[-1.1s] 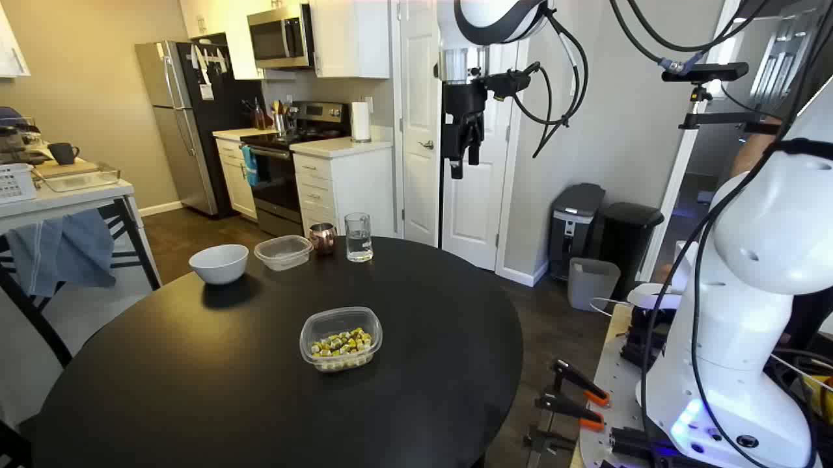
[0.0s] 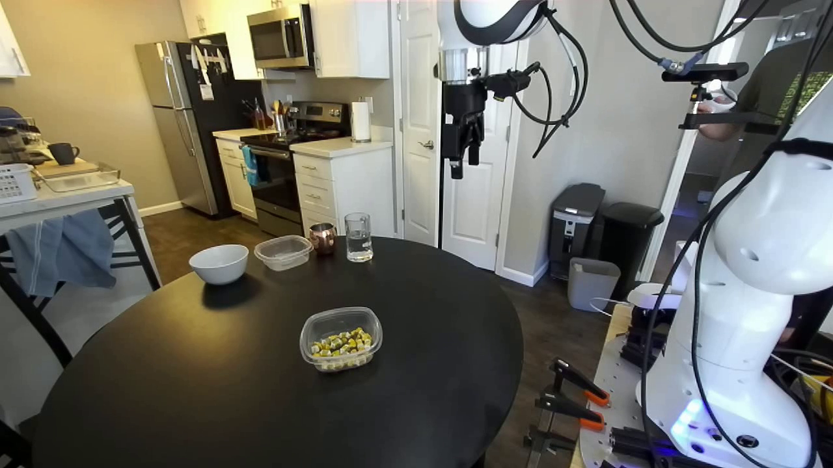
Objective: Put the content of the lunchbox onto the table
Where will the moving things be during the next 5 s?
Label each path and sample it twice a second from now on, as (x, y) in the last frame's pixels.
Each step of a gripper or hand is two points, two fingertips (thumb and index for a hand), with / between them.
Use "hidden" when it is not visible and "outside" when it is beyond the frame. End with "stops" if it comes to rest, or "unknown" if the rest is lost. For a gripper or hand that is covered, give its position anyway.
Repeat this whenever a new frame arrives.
white VR controller: (720, 107) (660, 168) (659, 204) (660, 204) (661, 204) (659, 212) (657, 225) (659, 221) (660, 211) (668, 213) (670, 219)
human hand: (716, 104)/(703, 108) (662, 165)/(647, 177) (661, 200)/(644, 211) (662, 200)/(645, 211) (663, 199)/(645, 211) (660, 207)/(644, 217) (659, 220)/(642, 230) (661, 217)/(645, 226) (662, 206)/(646, 216) (672, 207)/(653, 218) (674, 213)/(655, 223)
gripper: (474, 165)/(458, 178) (464, 197)/(452, 206) (430, 262)/(411, 274) (442, 291)/(415, 305) (449, 284)/(419, 295) (418, 282)/(387, 293) (407, 299)/(378, 314) (410, 317)/(383, 332) (405, 310)/(376, 325) (394, 298)/(363, 311) (376, 303)/(344, 316)

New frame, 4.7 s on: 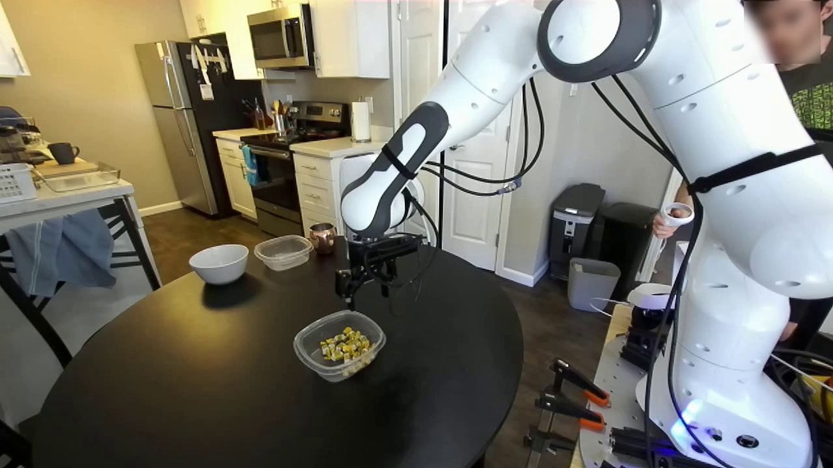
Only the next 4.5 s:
clear plastic lunchbox: (340, 346) (340, 346) (340, 346) (340, 346) (346, 337) (372, 309) (377, 302) (374, 289) (365, 272) hidden
pile of yellow wrapped candies: (346, 350) (346, 350) (346, 350) (346, 350) (350, 341) (373, 316) (380, 311) (377, 296) (364, 287) (351, 315)
white VR controller: (674, 220) (667, 218) (674, 224) (674, 222) (670, 200) (680, 211) (679, 229) (679, 238) hidden hidden
human hand: (678, 213)/(659, 224) (670, 212)/(651, 222) (678, 217)/(659, 227) (678, 216)/(659, 226) (675, 192)/(655, 200) (684, 208)/(670, 221) (684, 225)/(674, 239) (682, 233)/(672, 246) (684, 238)/(673, 250) (681, 240)/(670, 253)
gripper: (384, 296)/(353, 309) (376, 309)/(344, 323) (385, 306)/(354, 320) (378, 327)/(361, 335) (379, 323)/(375, 325) (394, 282)/(393, 283) (389, 273)/(388, 274) (373, 258)/(373, 260) (353, 241)/(354, 243) (327, 226)/(328, 227)

